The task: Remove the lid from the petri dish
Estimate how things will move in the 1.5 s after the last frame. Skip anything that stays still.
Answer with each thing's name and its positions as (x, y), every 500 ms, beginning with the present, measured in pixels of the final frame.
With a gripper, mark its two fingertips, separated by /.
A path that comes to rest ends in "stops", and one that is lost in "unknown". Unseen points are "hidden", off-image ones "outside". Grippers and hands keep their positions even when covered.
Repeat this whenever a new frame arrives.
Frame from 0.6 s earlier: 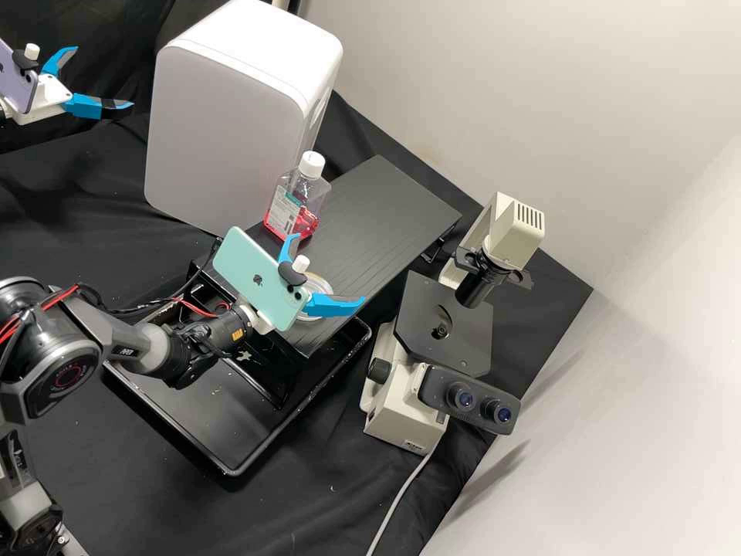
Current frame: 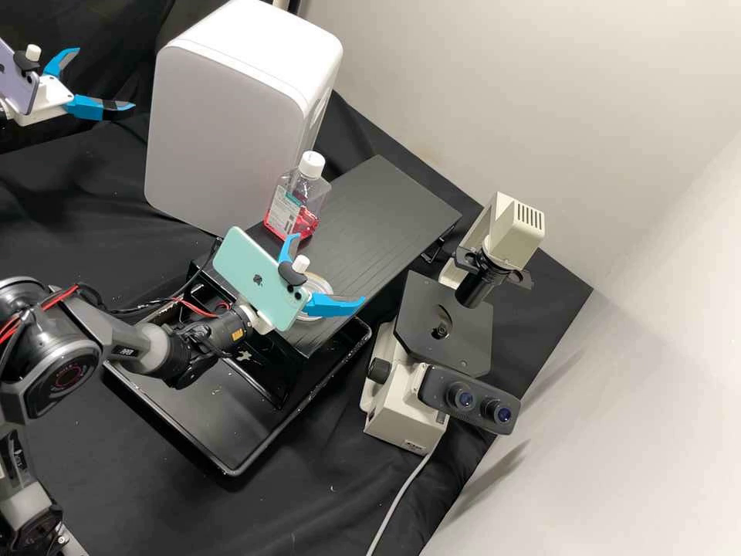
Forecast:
robot's left gripper: (128, 109)/(75, 57) (149, 166)/(129, 98) (131, 233)/(142, 170) (115, 271)/(144, 207)

